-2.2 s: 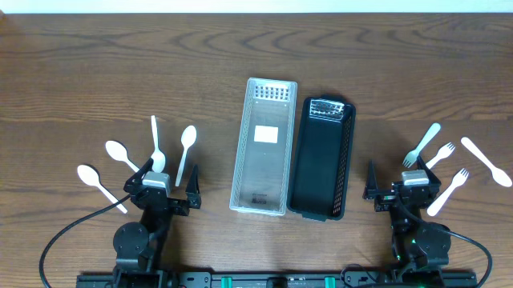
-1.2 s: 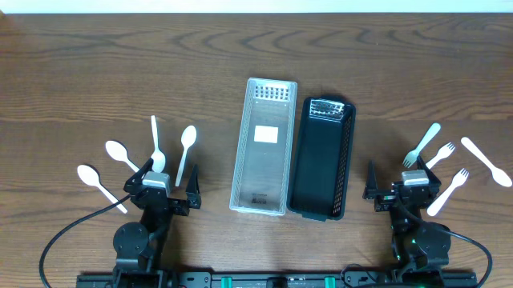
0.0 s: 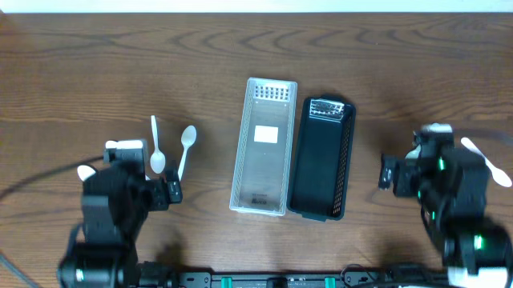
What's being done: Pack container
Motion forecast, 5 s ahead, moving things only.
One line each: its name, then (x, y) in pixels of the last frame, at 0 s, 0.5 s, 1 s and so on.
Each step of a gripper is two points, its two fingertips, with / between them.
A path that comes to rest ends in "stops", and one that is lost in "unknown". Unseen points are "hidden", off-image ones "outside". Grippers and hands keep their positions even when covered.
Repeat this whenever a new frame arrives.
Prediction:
black plastic tray: (321, 158) (321, 158) (321, 158) (315, 154) stops
left gripper: (132, 170)/(175, 172) (140, 166)/(184, 166) stops
right gripper: (384, 162)/(429, 162) (377, 144)/(419, 144) (357, 150)/(382, 152) (343, 134)/(351, 137) (360, 126)/(379, 135) (393, 119)/(424, 136) (399, 127)/(433, 149) (393, 132)/(429, 155) (394, 132)/(429, 155) (398, 132)/(431, 154) (404, 135)/(428, 151)

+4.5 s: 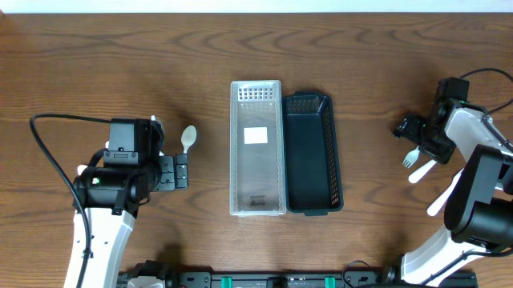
mint plastic fork: (422, 145) (421, 144) (420, 144) (417, 137) (391, 116) (320, 134) (306, 154) stops
right gripper: (398, 132)/(431, 154) (404, 135)/(428, 151) (410, 138)/(424, 148) (412, 134)/(420, 140) (387, 115)/(395, 119) (316, 134)/(325, 134) (308, 139)/(323, 140) (362, 117)/(389, 128) (430, 116)/(458, 139) (428, 132)/(458, 157) (426, 136)/(457, 161)

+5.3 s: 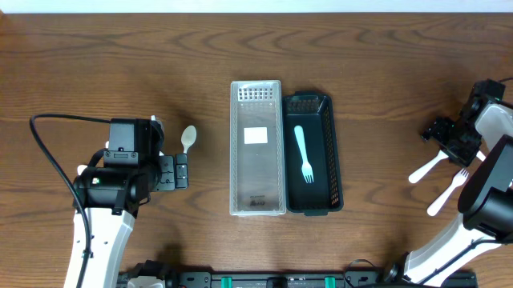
white plastic fork: (432, 162) (431, 162) (431, 162) (381, 152) (331, 143) (318, 158) (304, 173) stops
right gripper: (425, 136)/(456, 161) (435, 145)/(447, 155) (438, 146)/(446, 153) (383, 137)/(391, 141) (328, 128)/(337, 129) (355, 113)/(375, 119) (383, 99)/(413, 109) (471, 134)/(499, 160) (460, 156)/(483, 186) (452, 159)/(477, 188) (450, 163)/(476, 191)

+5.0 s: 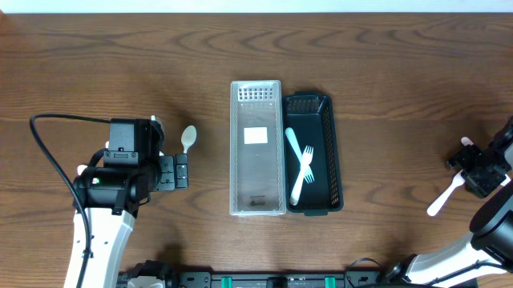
white plastic fork: (448, 192) (448, 192) (444, 184) (425, 151) (351, 142) (314, 160) stops
right gripper: (450, 163)/(476, 191) (450, 166)/(474, 191) (453, 167)/(460, 175) (431, 132)/(439, 137) (348, 125)/(357, 125) (307, 142)/(316, 140) (351, 117)/(367, 127) (431, 84)/(456, 112) (455, 125)/(478, 142) (479, 165)/(501, 172) (479, 178)/(500, 166)

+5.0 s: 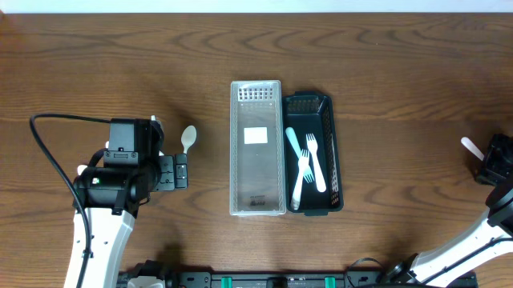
white plastic spoon: (487, 162) (480, 167) (479, 168) (477, 170) (474, 168) (402, 114) (339, 127) (309, 142) stops
left gripper: (141, 166)/(184, 166) (141, 166)/(184, 166) (141, 166)/(184, 166) (141, 166)/(184, 166) (141, 166)/(184, 166) (141, 166)/(184, 166) (141, 166)/(184, 166) (141, 166)/(184, 166) (139, 154)/(182, 154) (151, 133)/(191, 135) (163, 131)/(199, 136)
right gripper: (479, 178)/(500, 166) (478, 173)/(491, 165) (477, 172)/(487, 167) (481, 174)/(485, 167) (478, 171)/(478, 163) (400, 113)/(407, 115) (334, 121)/(343, 122) (306, 136)/(316, 134) (363, 117)/(383, 121) (395, 121)/(423, 130) (389, 132)/(418, 142)

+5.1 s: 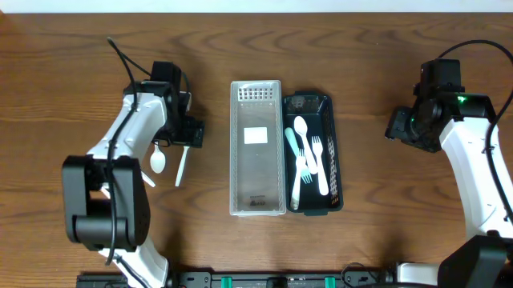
white plastic spoon: (185, 155) (185, 155) (185, 155) (199, 145) (212, 135) (233, 147) (255, 165) (264, 172) stops
left gripper: (165, 132)/(200, 137) (168, 140)/(203, 146) (180, 142)/(192, 144) (194, 137)/(204, 139) (208, 132)/(217, 134) (221, 135)/(236, 138) (234, 140)/(256, 145) (200, 134)/(228, 135) (135, 121)/(168, 114) (142, 131)/(178, 126) (144, 134)/(180, 128)

